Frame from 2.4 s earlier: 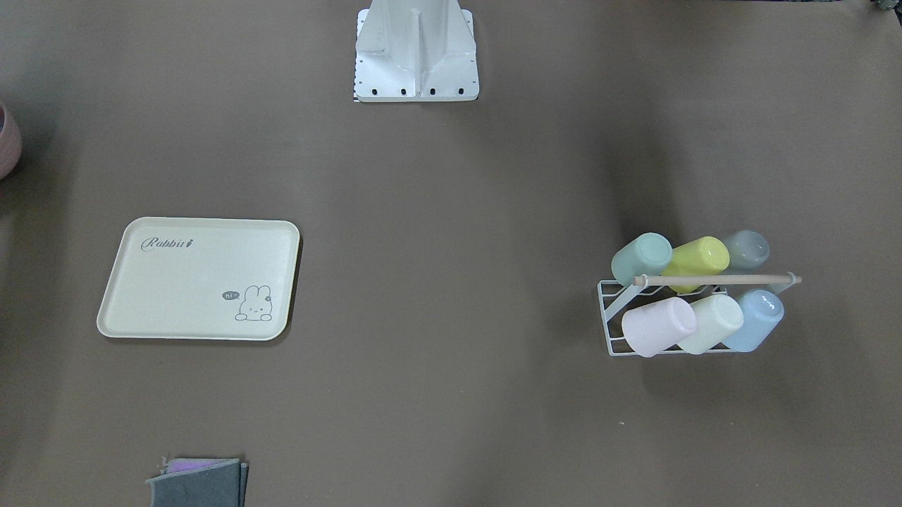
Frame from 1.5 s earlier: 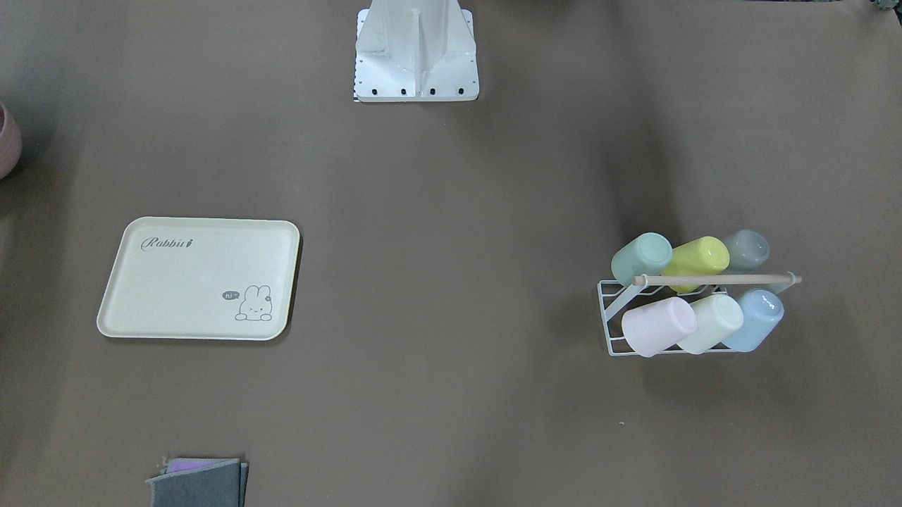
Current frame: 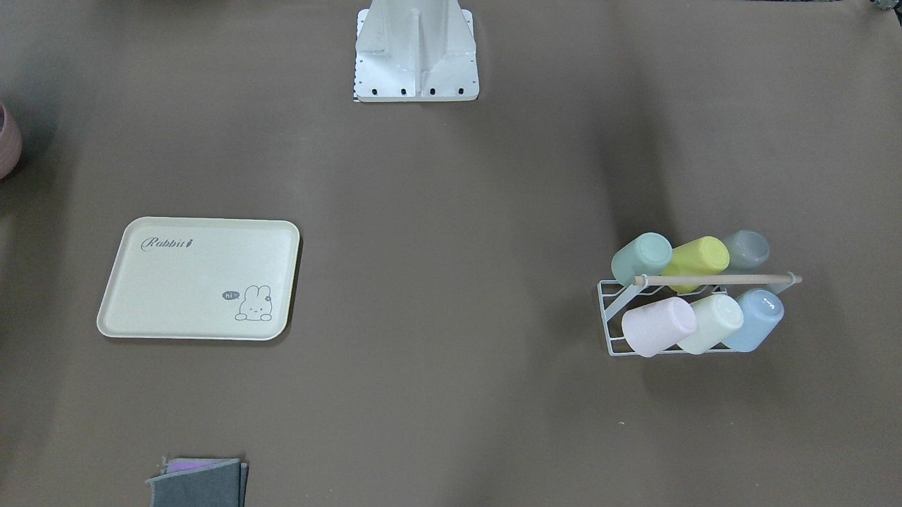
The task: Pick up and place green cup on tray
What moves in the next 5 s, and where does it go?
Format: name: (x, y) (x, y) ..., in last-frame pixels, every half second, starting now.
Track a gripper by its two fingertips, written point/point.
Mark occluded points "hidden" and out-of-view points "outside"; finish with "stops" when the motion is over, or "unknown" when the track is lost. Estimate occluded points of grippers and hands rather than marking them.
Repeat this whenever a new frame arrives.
robot's left gripper: outside outside outside outside outside/(876, 149) (848, 165)/(787, 140) (804, 172)/(745, 149) (766, 178)/(707, 153) (717, 191)/(666, 160) (679, 192)/(643, 152) (648, 194)/(629, 151)
robot's right gripper: outside outside outside outside (20, 228)/outside (50, 256)/(0, 257) (96, 270)/(50, 270) (131, 267)/(88, 269) (145, 264)/(107, 266) (142, 265)/(118, 266) (131, 266)/(123, 266)

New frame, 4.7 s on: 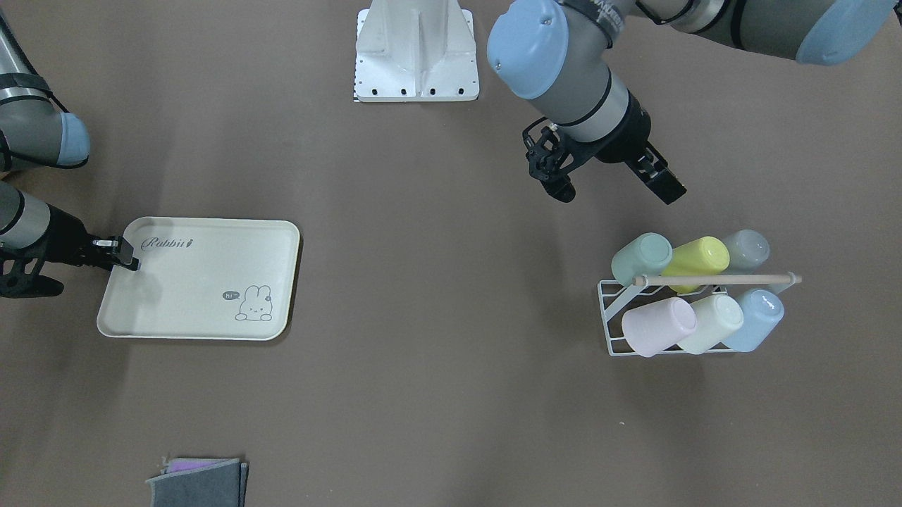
white rabbit tray: (199, 279) (199, 280) (199, 286) (199, 302) (224, 306) (286, 292) (335, 279) (359, 272) (367, 274) (378, 275) (390, 276)
robot's left gripper: (668, 193)/(638, 151) (644, 204)/(633, 159) (645, 224)/(647, 177) (629, 236)/(641, 193) (632, 241)/(647, 198) (628, 243)/(645, 201) (604, 245)/(627, 205) (610, 255)/(635, 216) (620, 264)/(647, 226) (629, 273)/(656, 235) (639, 283)/(667, 245)
robot's right gripper: (139, 265)/(122, 266) (125, 266)/(124, 266) (118, 274)/(116, 274) (106, 289)/(105, 289) (124, 301)/(122, 301) (198, 286)/(196, 287) (250, 272)/(248, 273) (268, 263)/(266, 264) (281, 264)/(279, 265) (293, 263)/(291, 263) (306, 264)/(304, 264)

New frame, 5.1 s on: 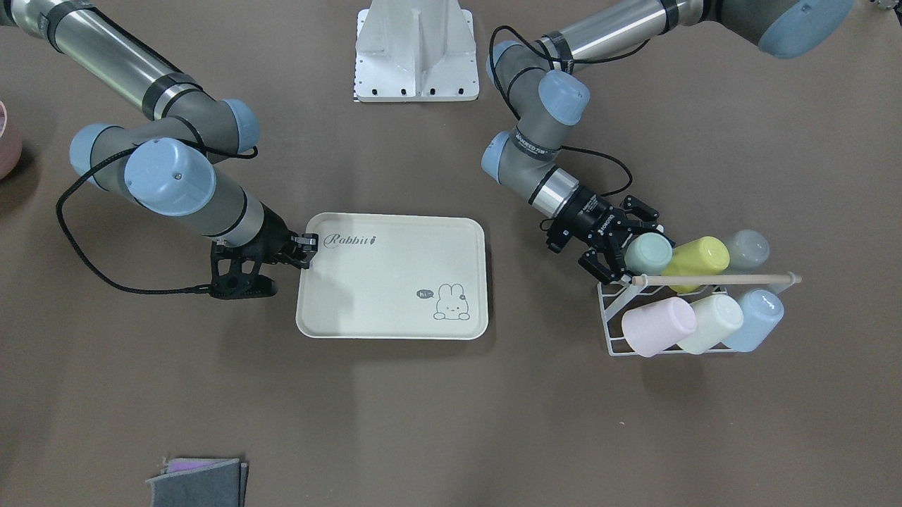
white rabbit tray: (393, 276) (403, 272) (412, 269) (414, 269) (415, 269) (418, 269) stops
green cup: (644, 259) (648, 260) (651, 261) (652, 260) (652, 259) (656, 246) (663, 218) (643, 207) (608, 204) (554, 221) (503, 234)
robot's left gripper: (643, 285)/(670, 247) (654, 291)/(680, 253) (656, 292)/(679, 257) (655, 289)/(678, 254) (660, 285)/(680, 255) (663, 274)/(684, 242) (672, 245)/(693, 212) (676, 202)/(684, 174) (647, 198)/(625, 191) (589, 229)/(550, 229) (500, 235)/(460, 229)
robot's right gripper: (308, 264)/(306, 264) (316, 264)/(314, 264) (326, 260)/(325, 260) (330, 260)/(328, 260) (331, 260)/(329, 260) (332, 260)/(331, 260) (334, 261)/(332, 261) (341, 259)/(330, 261) (354, 256)/(307, 264) (318, 264)/(269, 271) (255, 275)/(201, 279)

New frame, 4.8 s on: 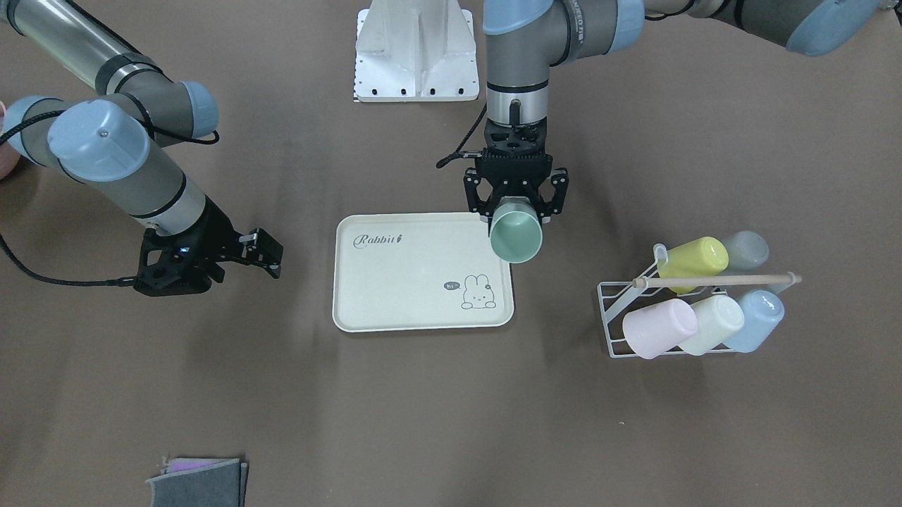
green cup: (516, 232) (474, 237) (445, 243) (439, 248) (435, 258) (436, 270) (435, 273) (431, 267) (427, 261) (425, 257) (425, 254)
robot's left gripper: (529, 235)/(488, 233) (462, 243)/(423, 232) (462, 261)/(426, 253) (453, 263)/(417, 259) (449, 275)/(413, 273) (453, 287)/(417, 287) (454, 293)/(417, 294) (450, 291)/(414, 291) (444, 282)/(408, 281) (445, 269)/(397, 266) (443, 249)/(395, 238)
robot's right gripper: (273, 274)/(221, 278) (187, 267)/(124, 276) (19, 261)/outside outside outside outside outside outside stops

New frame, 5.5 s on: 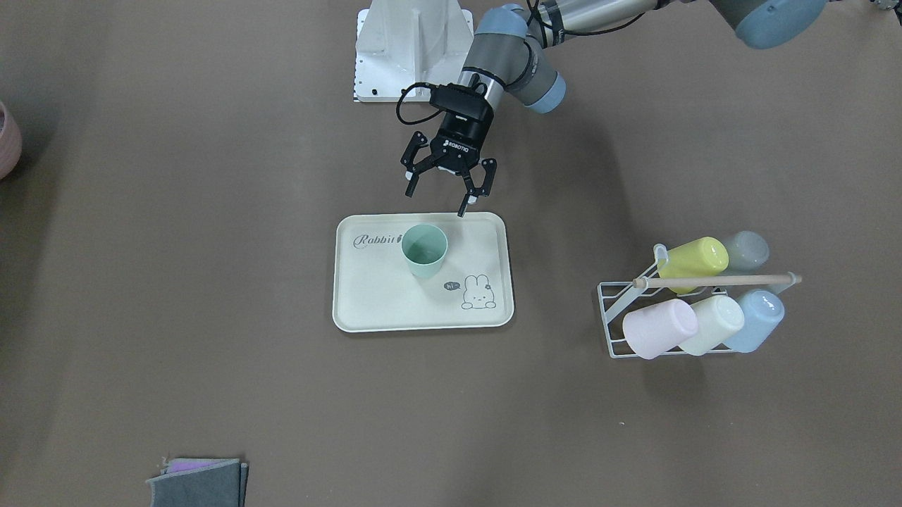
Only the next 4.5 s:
robot's left gripper: (455, 218)/(408, 200) (483, 234)/(434, 208) (643, 306)/(576, 285) outside/(828, 282) outside outside outside outside outside outside

